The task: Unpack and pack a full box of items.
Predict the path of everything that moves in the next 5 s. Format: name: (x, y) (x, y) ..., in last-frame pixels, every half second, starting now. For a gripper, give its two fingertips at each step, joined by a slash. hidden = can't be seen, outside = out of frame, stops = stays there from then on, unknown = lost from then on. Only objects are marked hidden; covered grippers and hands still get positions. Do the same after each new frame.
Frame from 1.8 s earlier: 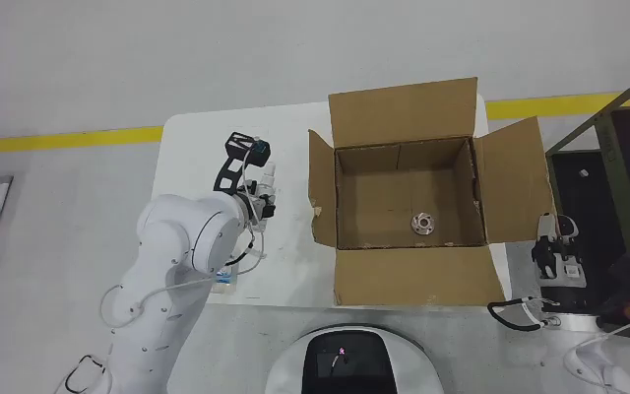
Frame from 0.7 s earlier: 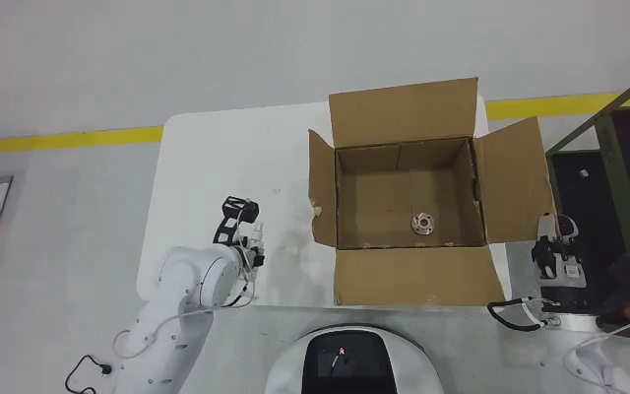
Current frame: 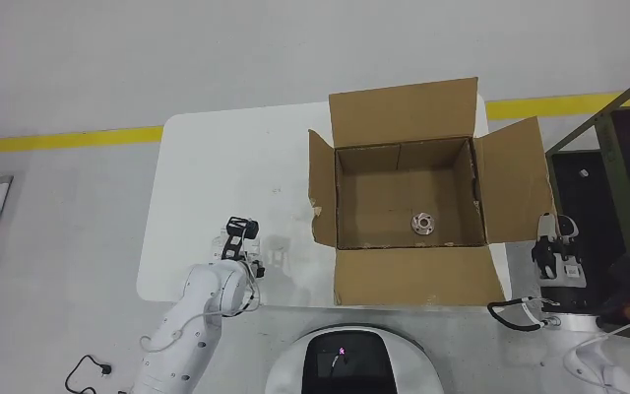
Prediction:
open cardboard box: (411, 194) (411, 194) (411, 194) (400, 193) (383, 196) (375, 201) (381, 211) (387, 221) (385, 224) (386, 226) (392, 223)
round metal flange: (422, 224) (422, 224) (422, 224) (413, 223) (400, 227) (396, 231) (401, 239) (406, 248) (403, 251) (403, 253) (407, 249)
robot's left gripper: (248, 262)/(260, 264) (248, 263)/(260, 266) (228, 255)/(277, 266) (210, 227)/(267, 235) (190, 206)/(251, 211) (187, 199)/(248, 204) (194, 196)/(253, 199) stops
robot's right gripper: (544, 212)/(545, 212) (544, 212)/(545, 212) (544, 212)/(545, 212) (530, 214)/(530, 215) (505, 223)/(506, 223) (491, 233)/(491, 233) (509, 256)/(509, 256) (512, 257)/(512, 257) (502, 265)/(502, 265) (511, 269)/(511, 269) (547, 242)/(554, 235)

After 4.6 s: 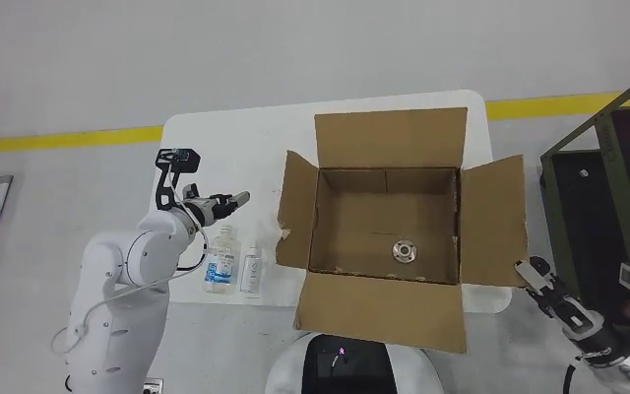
robot's right gripper: (514, 262)/(514, 262) (562, 240)/(576, 229) (508, 233)/(557, 197) (525, 210)/(526, 210) (525, 210)/(525, 209) (438, 198)/(439, 197) (434, 198)/(435, 198) (416, 199)/(417, 199) (402, 208)/(402, 208) (391, 192)/(392, 192) (397, 223)/(398, 223)

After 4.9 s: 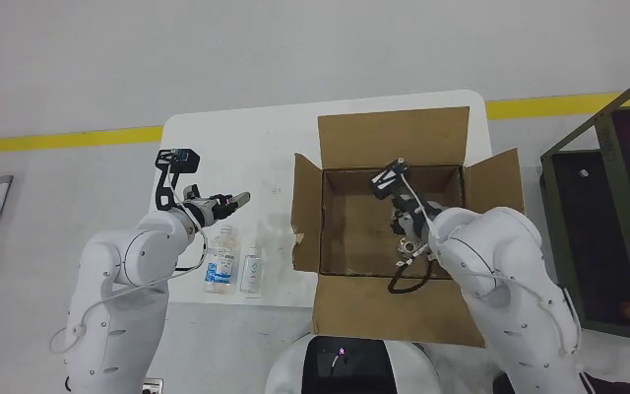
round metal flange: (408, 248) (408, 248) (408, 248) hidden hidden hidden hidden hidden (416, 203) (439, 188) (473, 168)
robot's right gripper: (393, 211)/(393, 210) (404, 236)/(405, 235) (405, 240)/(405, 240) (398, 248)/(414, 235) (399, 252)/(414, 240) (399, 253)/(415, 239) (397, 253)/(414, 240) (400, 249)/(407, 244) (401, 227)/(409, 222) (445, 183)/(457, 178) (462, 173)/(475, 169)

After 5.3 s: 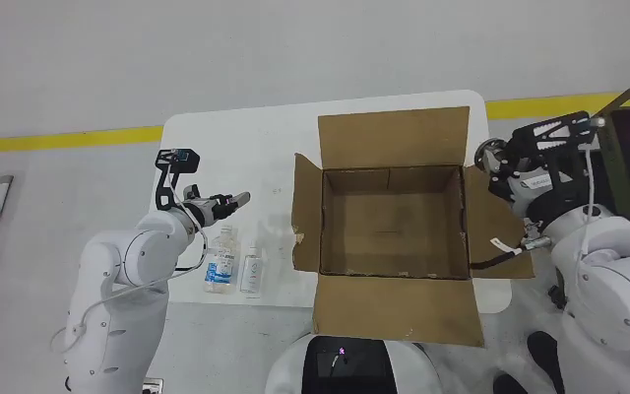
round metal flange: (493, 157) (568, 162) (576, 222) (531, 271) (508, 298) (501, 296) (497, 292) (495, 288) (486, 286) stops
robot's right gripper: (484, 154)/(499, 150) (579, 149)/(597, 147) (572, 233)/(587, 233) (515, 276)/(528, 276) (506, 299)/(518, 299) (495, 292)/(507, 292) (495, 289)/(507, 290) (494, 287)/(505, 288) (484, 284)/(495, 285) (481, 282)/(492, 282) (472, 278)/(500, 279)

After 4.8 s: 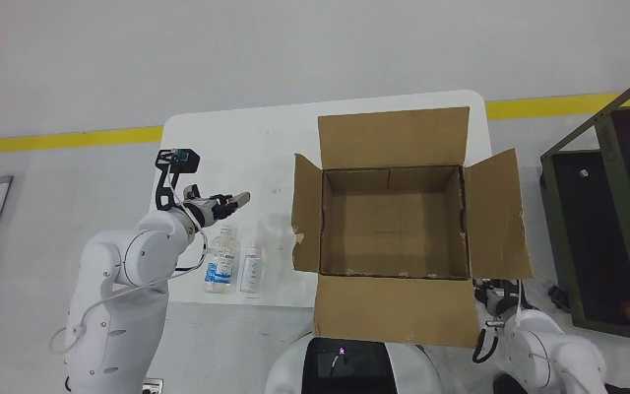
robot's left gripper: (195, 195)/(252, 197) (195, 195)/(252, 197) (195, 195)/(252, 197) (195, 195)/(252, 197) (195, 195)/(252, 197) (195, 195)/(252, 197) (184, 223)/(238, 232) (183, 253)/(235, 267) (185, 258)/(234, 273) (192, 264)/(238, 275) (198, 263)/(236, 272)
robot's right gripper: (472, 279)/(495, 280) (482, 269)/(515, 271) (549, 245)/(549, 245) (567, 220)/(568, 220) (592, 181)/(593, 181) stops

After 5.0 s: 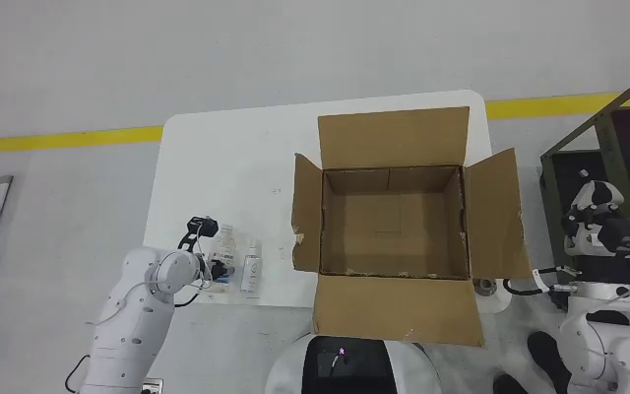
clear bottle with blue and white label: (222, 260) (220, 256) (211, 218) (213, 198) (216, 173) (263, 158) (297, 158) (337, 178) (373, 211) (379, 226) (378, 222)
robot's left gripper: (198, 263)/(236, 272) (209, 262)/(231, 267) (198, 227)/(222, 230) (211, 202)/(234, 205) (212, 193)/(234, 196) (261, 157)/(278, 168) (296, 168)/(312, 183) (334, 179)/(346, 195) (374, 228)/(394, 239) (372, 236)/(392, 242) (375, 237)/(396, 242)

